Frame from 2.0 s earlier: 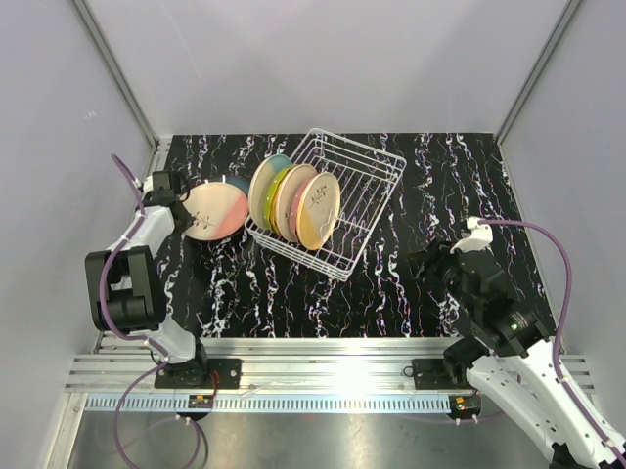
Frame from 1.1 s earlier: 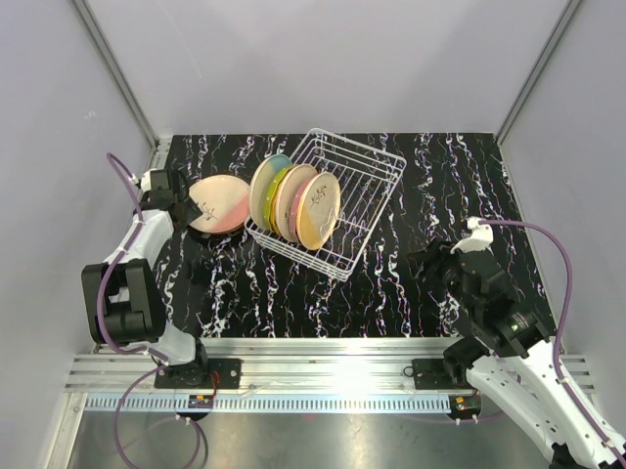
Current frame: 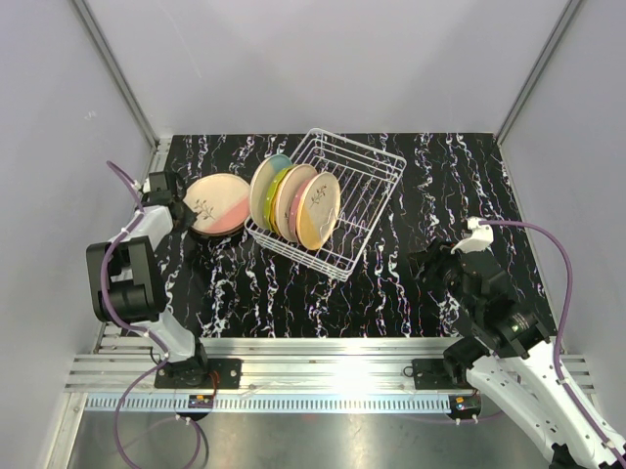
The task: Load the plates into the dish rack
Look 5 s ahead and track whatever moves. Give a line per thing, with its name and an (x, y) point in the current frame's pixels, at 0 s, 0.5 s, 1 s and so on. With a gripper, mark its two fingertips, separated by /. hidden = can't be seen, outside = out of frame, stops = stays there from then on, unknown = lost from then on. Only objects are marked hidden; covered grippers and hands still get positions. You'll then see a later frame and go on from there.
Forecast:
robot's left gripper: (187, 225)/(190, 223) (187, 224)/(187, 224) (184, 219)/(184, 219) (183, 213)/(183, 213) (184, 211)/(192, 204) (183, 235)/(195, 217) (190, 234)/(196, 223) (196, 229)/(196, 229) (193, 230)/(193, 230) (188, 223)/(189, 223) (188, 220)/(188, 219)
robot's right gripper: (409, 254)/(426, 257) (405, 257)/(419, 258) (360, 255)/(368, 252) (265, 251)/(276, 236) (234, 240)/(243, 224) (258, 234)/(271, 219) (296, 233)/(311, 220) (299, 236)/(313, 223) (244, 243)/(254, 225) (211, 255)/(218, 232) (212, 251)/(217, 228)

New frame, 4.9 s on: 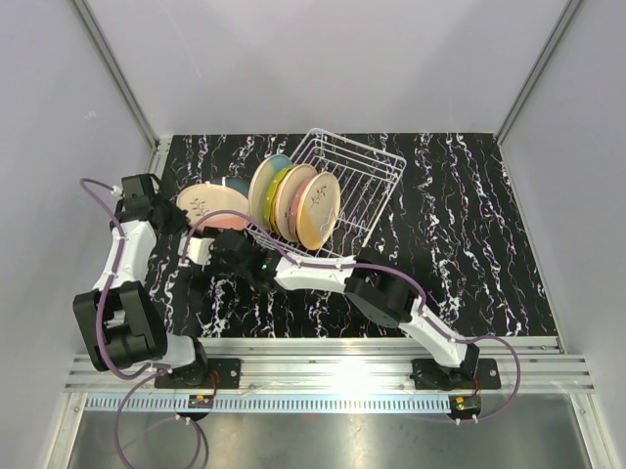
cream and pink plate: (212, 208) (213, 207) (215, 206) (216, 208) (212, 205) (211, 188) (262, 188) (328, 196) (351, 208) (349, 213) (347, 216)
robot's left gripper: (188, 220)/(188, 219) (189, 217)/(190, 216) (187, 210)/(188, 209) (184, 199)/(197, 188) (145, 183)/(173, 167) (133, 187)/(168, 168) (136, 191)/(174, 173) (141, 192)/(175, 175) (145, 193)/(181, 175) (154, 197)/(189, 179) (155, 197)/(190, 179)
robot's right gripper: (213, 257)/(218, 233) (220, 239)/(225, 219) (218, 221)/(219, 217) (218, 221)/(219, 218) (210, 215)/(212, 212) (206, 191)/(209, 188) (262, 194)/(266, 191) (347, 190)/(352, 189) (351, 200)/(355, 201) (347, 204)/(351, 206) (347, 204)/(351, 206)

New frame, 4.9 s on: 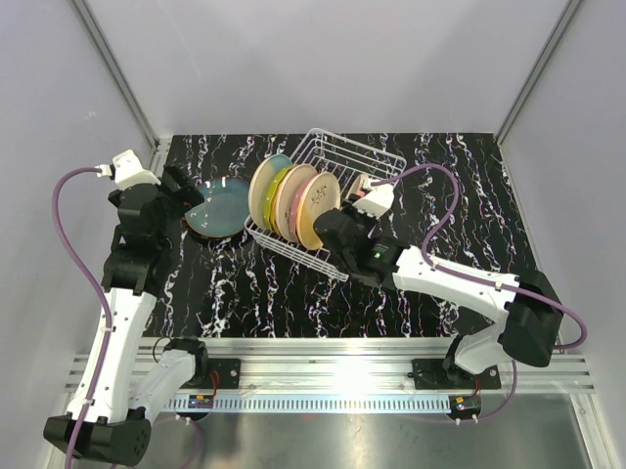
cream and pink plate: (348, 216) (341, 215) (338, 219) (335, 222) (333, 219) (330, 216) stops
robot's left gripper: (155, 197)/(190, 179) (155, 197)/(190, 179) (156, 197)/(191, 179) (159, 197)/(193, 179) (160, 196)/(195, 179) (162, 197)/(196, 179) (164, 197)/(198, 180) (169, 213)/(196, 192) (185, 234)/(202, 214) (194, 236)/(208, 220) (196, 236)/(208, 222)
robot's right gripper: (348, 205)/(352, 207) (341, 203)/(345, 205) (339, 213)/(343, 214) (339, 214)/(342, 216) (335, 205)/(342, 209) (318, 191)/(336, 199) (313, 182)/(333, 187) (361, 203)/(381, 207) (399, 229)/(416, 232) (420, 235)/(435, 239) (421, 236)/(437, 240)

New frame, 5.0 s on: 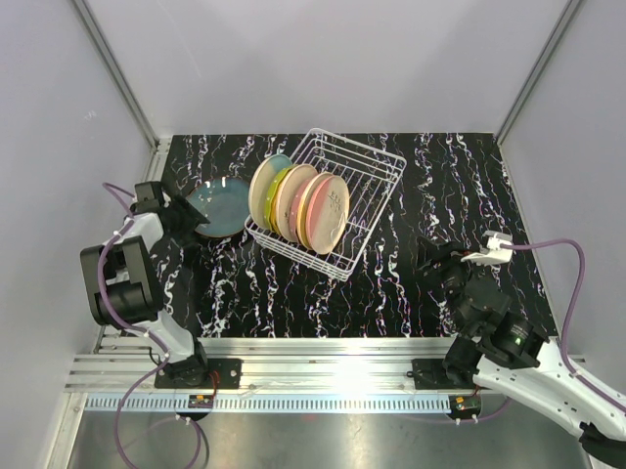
dark teal plate: (218, 207) (218, 207) (218, 206) (219, 204) (221, 201) (218, 202) (209, 208) (202, 212) (198, 216) (196, 215) (194, 212)
robot's left gripper: (196, 236)/(208, 221) (195, 229)/(206, 216) (197, 230)/(205, 220) (201, 229)/(208, 218) (210, 227)/(214, 219) (206, 228)/(208, 224) (189, 229)/(191, 226) (184, 229)/(185, 227) (175, 225)/(176, 223) (174, 225)/(175, 224) (168, 222)/(169, 221)
robot's right gripper: (420, 237)/(436, 241) (416, 237)/(432, 241) (418, 237)/(435, 241) (419, 238)/(436, 242) (417, 238)/(434, 242) (416, 237)/(433, 241) (412, 237)/(429, 240) (321, 240)/(340, 224) (240, 254)/(253, 228) (228, 265)/(238, 236) (211, 261)/(218, 231)

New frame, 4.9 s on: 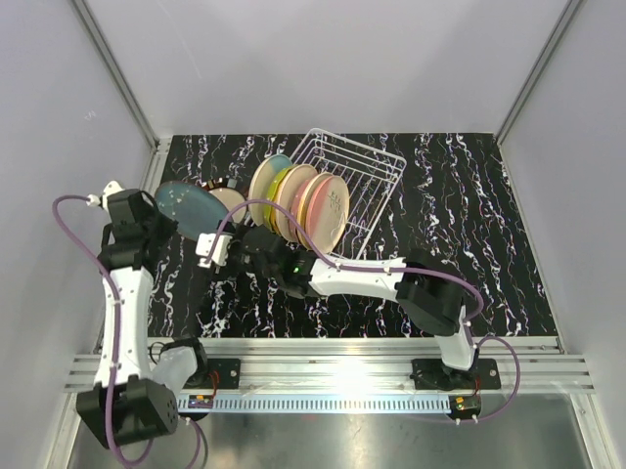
dark teal plate: (195, 212) (189, 210) (199, 221) (237, 278) (270, 327) (274, 332) (274, 332) (276, 332) (283, 331) (310, 322) (313, 315)
robot's left gripper: (170, 222)/(171, 220) (162, 225)/(164, 223) (170, 235)/(172, 234) (164, 214)/(176, 201) (165, 206)/(182, 191) (202, 250)/(215, 236) (226, 276)/(239, 265) (238, 289)/(252, 279) (241, 297)/(256, 286) (245, 296)/(260, 285) (265, 312)/(282, 301)
robot's right gripper: (210, 260)/(217, 230) (198, 262)/(203, 232) (200, 247)/(203, 232) (209, 285)/(211, 272) (232, 272)/(232, 272) (273, 316)/(283, 302) (301, 336)/(316, 327) (309, 332)/(326, 331) (312, 334)/(315, 335) (347, 327)/(347, 327) (351, 326)/(351, 326)

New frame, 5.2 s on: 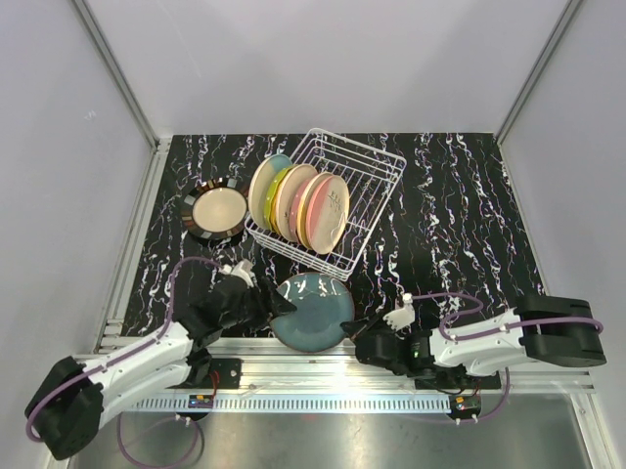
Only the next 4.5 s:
dark teal plate: (312, 312) (311, 310) (303, 311) (289, 314) (281, 300) (294, 259) (329, 214) (349, 203) (351, 210) hidden
robot's left gripper: (279, 318)/(295, 308) (281, 314)/(283, 313) (273, 309)/(274, 308) (259, 309)/(259, 309) (253, 292)/(253, 292) (258, 246)/(259, 247) (320, 187)/(321, 187) (334, 185)/(335, 186) (335, 191)/(336, 192) (341, 202)/(341, 202)
robot's right gripper: (345, 325)/(345, 325) (343, 323)/(343, 323) (320, 324)/(337, 331) (306, 337)/(333, 336) (326, 327)/(355, 323) (353, 297)/(363, 294) (378, 280)/(389, 278) (392, 282)/(404, 280) (393, 284)/(405, 282) (396, 285)/(407, 284)

